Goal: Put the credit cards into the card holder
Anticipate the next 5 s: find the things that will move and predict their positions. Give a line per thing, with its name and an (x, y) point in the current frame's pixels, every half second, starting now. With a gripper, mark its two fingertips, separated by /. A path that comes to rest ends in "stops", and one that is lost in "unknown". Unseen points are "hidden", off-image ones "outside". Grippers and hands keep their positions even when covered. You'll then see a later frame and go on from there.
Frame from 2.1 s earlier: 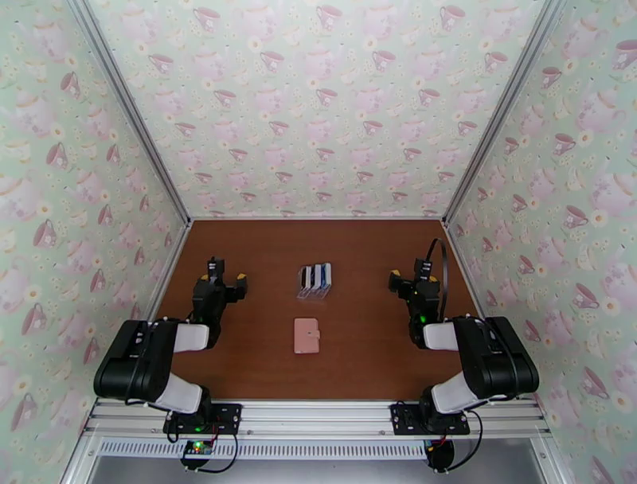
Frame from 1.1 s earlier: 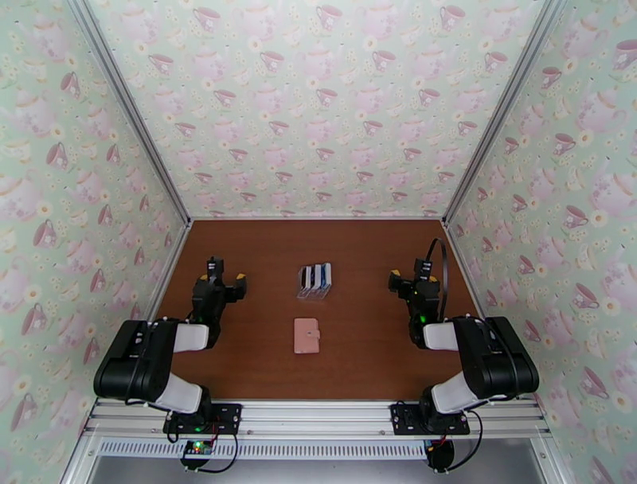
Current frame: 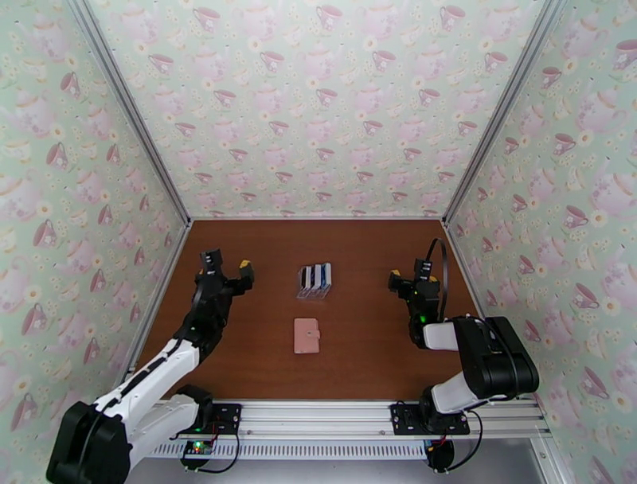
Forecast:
left gripper: (206, 271)/(246, 265) (244, 279)/(280, 281) (259, 288)/(292, 293) (260, 290)/(293, 295) (260, 290)/(293, 295) (259, 293)/(292, 298) (258, 301)/(290, 308) (256, 310)/(288, 318) (260, 316)/(290, 323) (261, 326)/(287, 333) (265, 329)/(286, 335)
right gripper: (395, 272)/(432, 278) (395, 272)/(432, 278) (395, 272)/(432, 278) (393, 271)/(431, 277) (391, 270)/(431, 276) (384, 273)/(425, 279) (359, 296)/(401, 295) (334, 319)/(376, 312) (325, 322)/(364, 316) (303, 326)/(335, 323) (298, 327)/(326, 325)

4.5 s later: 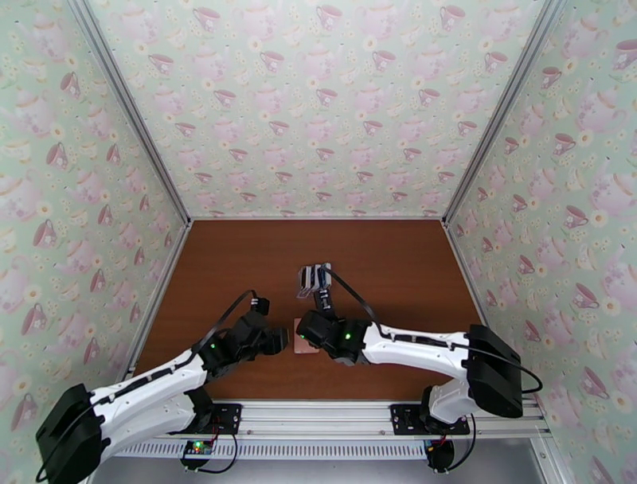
left gripper: (261, 326)/(287, 333) (265, 329)/(286, 335) (269, 332)/(285, 337) (273, 335)/(285, 339) (276, 336)/(286, 339) (279, 337)/(287, 340) (284, 336)/(290, 338) (289, 335)/(293, 338) stops
right gripper: (303, 326)/(335, 323) (298, 327)/(326, 325) (294, 329)/(316, 328) (290, 331)/(307, 331) (291, 330)/(304, 330) (292, 329)/(302, 330) (295, 328)/(302, 329) (299, 328)/(303, 328) (307, 328)/(311, 328) (314, 329)/(318, 328) (317, 330)/(321, 329)

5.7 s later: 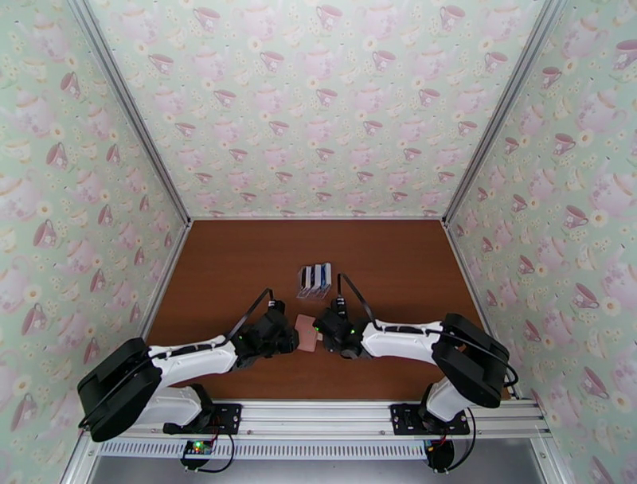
right gripper: (318, 334)/(322, 332) (317, 333)/(321, 331) (318, 329)/(323, 325) (313, 329)/(318, 325) (308, 330)/(312, 326) stops

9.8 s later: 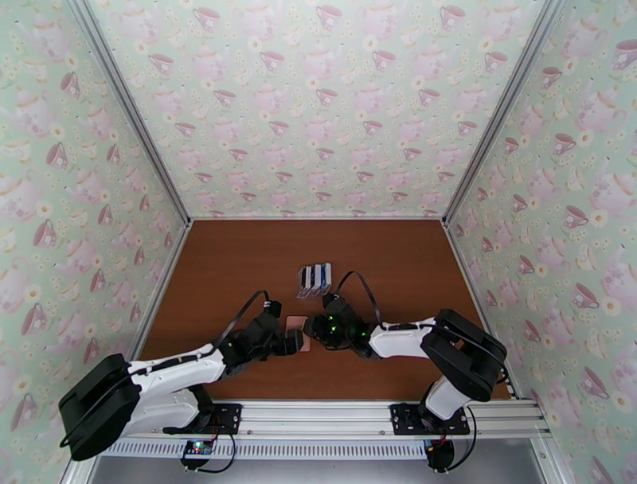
right gripper: (304, 331)/(307, 327) (303, 329)/(306, 325) (303, 327)/(306, 323) (301, 326)/(304, 322) (300, 325)/(303, 321) (299, 324)/(302, 320) (297, 323)/(300, 319) (294, 322)/(297, 318) stops

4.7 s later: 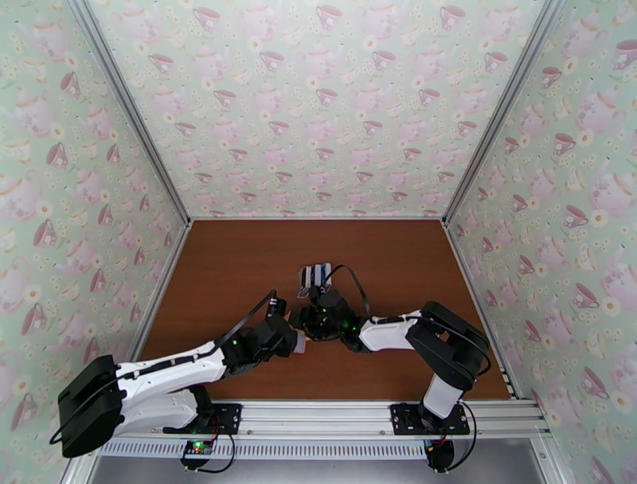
right gripper: (289, 323)/(292, 319) (291, 325)/(294, 321) (294, 327)/(297, 323) (293, 326)/(295, 322) (285, 318)/(288, 314) (285, 318)/(288, 314) (285, 318)/(288, 314) (288, 319)/(291, 315) (296, 326)/(299, 322) (300, 332)/(303, 328) (302, 335)/(305, 331)

